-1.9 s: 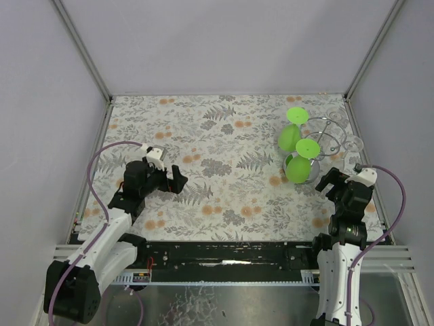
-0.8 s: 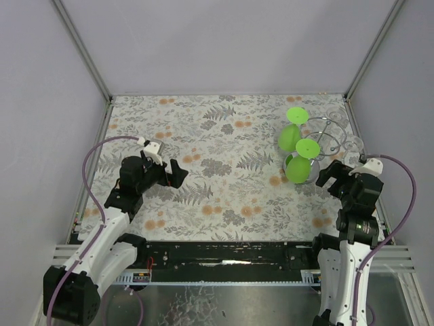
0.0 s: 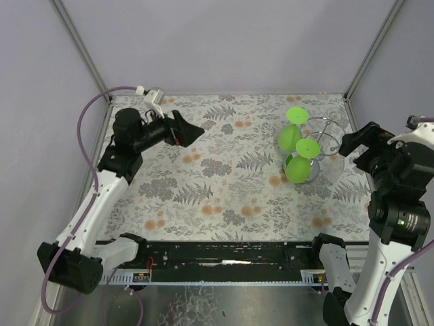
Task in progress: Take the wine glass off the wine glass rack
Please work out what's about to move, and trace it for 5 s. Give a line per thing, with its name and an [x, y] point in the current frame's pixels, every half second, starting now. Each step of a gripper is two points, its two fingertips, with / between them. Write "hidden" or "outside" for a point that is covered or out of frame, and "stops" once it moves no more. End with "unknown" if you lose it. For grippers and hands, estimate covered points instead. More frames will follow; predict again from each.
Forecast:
robot's left gripper: [190, 126]/[206, 131] [231, 117]/[243, 114] [248, 119]/[258, 114] [250, 116]/[259, 111] [251, 116]/[259, 112] [251, 121]/[259, 118] stops
robot's right gripper: [345, 135]/[372, 149] [338, 125]/[361, 140] [349, 127]/[369, 143] [362, 123]/[377, 143] [371, 125]/[381, 147] [359, 144]/[366, 164] [360, 143]/[362, 160] [361, 143]/[360, 157] [363, 141]/[361, 153] stops

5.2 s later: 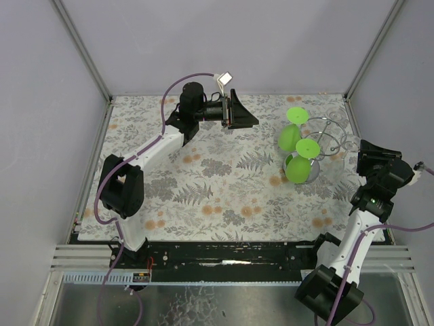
clear champagne flute: [341, 162] [341, 162] [342, 162] [343, 162] [348, 166] [356, 165] [370, 158] [390, 98] [353, 47] [286, 55] [234, 92]
robot's left gripper: [253, 124]/[258, 120] [253, 124]/[258, 120] [253, 124]/[258, 120] [253, 124]/[258, 120] [253, 124]/[258, 121] [253, 124]/[258, 121] [254, 125]/[258, 121] [251, 123]/[255, 119] [233, 109]/[238, 105] [211, 98]/[216, 93] [216, 100]/[219, 92]
robot's right gripper: [364, 141]/[362, 149] [364, 143]/[363, 144] [364, 144]/[364, 144] [367, 143]/[367, 143] [369, 148]/[369, 148] [375, 147]/[375, 147] [392, 140]/[392, 140] [419, 79]/[419, 79] [370, 20]/[370, 20] [295, 31]/[295, 31] [238, 71]/[238, 71]

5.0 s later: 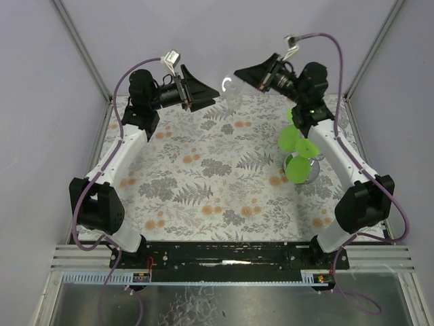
clear champagne flute: [233, 92] [231, 103] [230, 107] [231, 109] [225, 106] [222, 112] [227, 118] [229, 124] [241, 116] [233, 122] [226, 131]
robot's left gripper: [216, 100]/[219, 92] [218, 102]/[221, 95] [221, 100]/[222, 98] [223, 103]/[223, 103] [221, 113]/[221, 113] [215, 145]/[215, 145] [218, 148]/[218, 148] [220, 151]/[220, 151] [219, 133]/[218, 158] [184, 99]/[204, 111] [185, 111]/[203, 115]
robot's right gripper: [237, 72]/[237, 72] [227, 88]/[227, 88] [227, 88]/[227, 88] [228, 87]/[232, 89] [252, 63]/[265, 69] [235, 96]/[251, 104] [228, 104]/[246, 110] [230, 102]/[243, 107] [236, 102]/[249, 106] [228, 100]/[244, 98] [212, 116]/[226, 113]

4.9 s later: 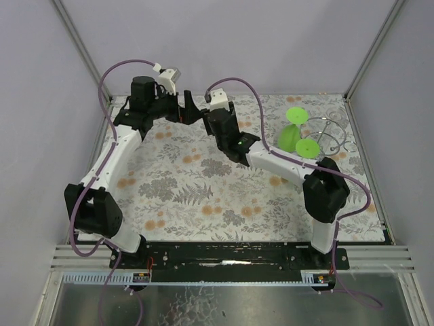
robot's left gripper: [186, 110]/[204, 115] [187, 114]/[204, 117] [182, 113]/[200, 114] [181, 112]/[199, 114] [181, 113]/[199, 114] [182, 109]/[200, 110] [206, 53]/[223, 57] [244, 86]/[258, 88] [241, 86]/[254, 89] [241, 88]/[254, 90] [241, 93]/[254, 95]
robot's right gripper: [212, 118]/[227, 114] [211, 115]/[226, 113] [219, 123]/[234, 122] [221, 124]/[238, 124] [221, 117]/[242, 117] [229, 96]/[252, 98] [329, 24]/[354, 39] [356, 91]/[371, 108] [349, 108]/[357, 126] [347, 105]/[350, 121] [345, 114]/[345, 127]

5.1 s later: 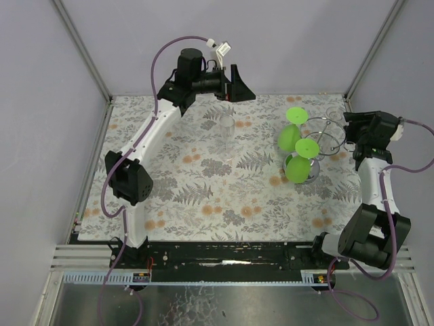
clear champagne flute: [328, 131] [328, 131] [328, 131] [328, 131] [328, 130] [329, 128] [331, 125] [334, 120] [339, 103] [330, 73] [300, 47]
robot's left gripper: [241, 92]/[254, 94] [242, 92]/[254, 95] [242, 93]/[254, 95] [242, 94]/[253, 97] [242, 96]/[253, 98] [242, 96]/[253, 98] [242, 97]/[253, 100] [241, 97]/[252, 100] [240, 98]/[252, 101] [240, 96]/[251, 98] [238, 80]/[243, 80]
robot's right gripper: [346, 113]/[346, 125] [347, 110]/[347, 119] [345, 111]/[345, 117] [344, 114]/[344, 116] [345, 114]/[345, 114] [349, 112]/[349, 112] [351, 110]/[351, 110] [352, 103]/[352, 103] [357, 85]/[357, 85] [366, 46]/[366, 46] [318, 24]/[318, 24]

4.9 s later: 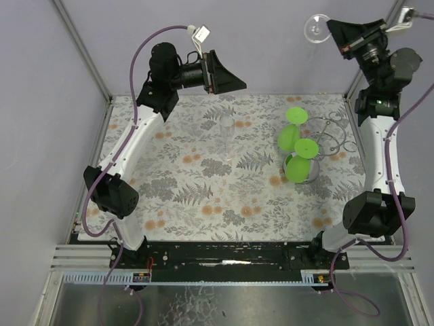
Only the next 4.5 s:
clear champagne flute: [313, 42] [266, 60] [248, 77] [247, 78] [247, 76] [248, 73] [256, 80] [256, 105] [257, 117] [259, 120]
robot's left gripper: [238, 82]/[245, 83] [238, 75]/[238, 74] [242, 77]/[242, 71] [242, 75]/[242, 73] [244, 77]/[244, 77] [240, 87]/[240, 88] [247, 117]/[247, 117] [241, 138]/[241, 138] [241, 144]/[241, 144] [244, 146]/[243, 146]
robot's right gripper: [329, 22]/[329, 22] [277, 45]/[277, 45] [254, 62]/[254, 62] [253, 65]/[253, 65] [257, 67]/[267, 69] [281, 51]/[299, 56] [273, 70]/[286, 81] [270, 79]/[281, 89] [268, 87]/[280, 97] [269, 92]/[276, 98]

